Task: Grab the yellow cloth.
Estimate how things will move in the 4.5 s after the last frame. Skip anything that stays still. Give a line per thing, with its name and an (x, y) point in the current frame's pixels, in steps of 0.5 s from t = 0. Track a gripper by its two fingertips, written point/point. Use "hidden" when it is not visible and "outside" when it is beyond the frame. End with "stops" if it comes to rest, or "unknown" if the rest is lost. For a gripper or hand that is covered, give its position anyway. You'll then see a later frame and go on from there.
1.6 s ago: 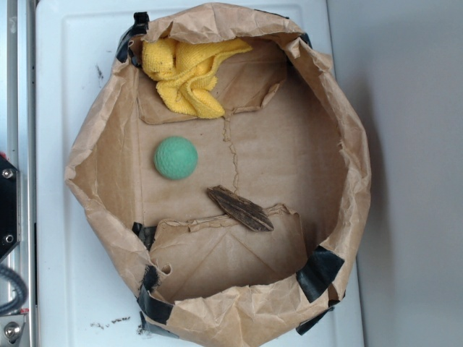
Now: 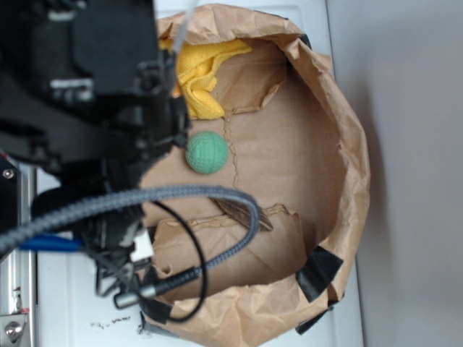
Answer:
yellow cloth: (190, 74) hidden hidden hidden (190, 74) (191, 76) (195, 78) (200, 82) (197, 85) (182, 108)
green ball: (207, 152) hidden hidden hidden (203, 150) (205, 149) (209, 145) (207, 141) (191, 152) (184, 156)
black robot gripper: (98, 163)/(165, 137) (165, 109)/(248, 84) (166, 100)/(241, 76) (166, 91)/(235, 67) (166, 82)/(228, 59) (179, 82)/(227, 61) (194, 87)/(226, 70) (201, 95)/(216, 84) (184, 91)/(199, 82) (158, 104)/(173, 97)

